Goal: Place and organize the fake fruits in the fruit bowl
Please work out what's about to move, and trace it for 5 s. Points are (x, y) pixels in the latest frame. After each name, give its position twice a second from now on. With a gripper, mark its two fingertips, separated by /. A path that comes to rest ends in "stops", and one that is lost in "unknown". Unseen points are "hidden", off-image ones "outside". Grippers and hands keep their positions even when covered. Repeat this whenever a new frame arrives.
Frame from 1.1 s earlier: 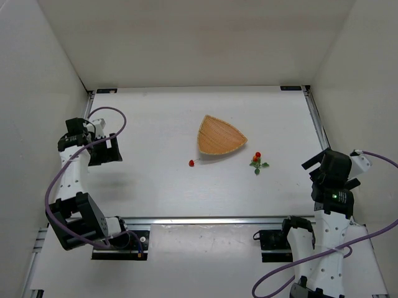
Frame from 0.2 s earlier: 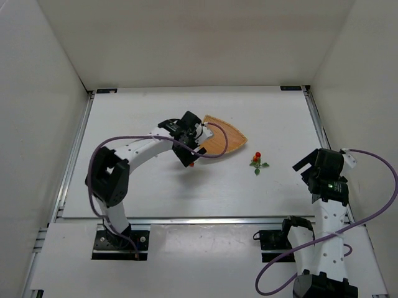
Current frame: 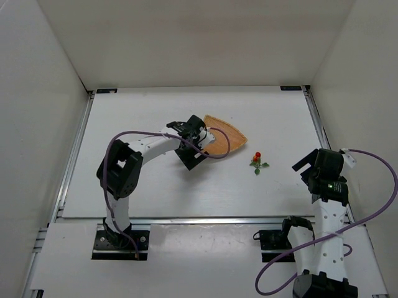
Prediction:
single red cherry with stem: hidden (192, 163) (192, 163) hidden hidden hidden (221, 137) stops
red berry sprig with green leaves: (258, 163) (258, 163) (258, 163) (258, 163) (258, 163) (258, 163) (255, 158) (236, 123) (219, 123) (217, 141) (217, 141)
robot's left gripper: (180, 154)/(191, 169) (188, 159)/(195, 168) (190, 162)/(194, 166) (182, 154)/(186, 158) (208, 125)/(212, 129) (204, 132)/(217, 145) (145, 111)/(164, 119) (118, 153)/(138, 156) (114, 155)/(134, 157) (112, 155)/(132, 156) (106, 155)/(127, 154)
robot's right gripper: (300, 167)/(316, 185) (300, 168)/(317, 186) (302, 167)/(320, 185) (290, 167)/(308, 182) (265, 171)/(279, 180) (255, 169)/(266, 174) (260, 167)/(260, 167) (252, 110)/(252, 110) (212, 133)/(213, 133) (211, 127)/(231, 128) (300, 148)/(317, 164)

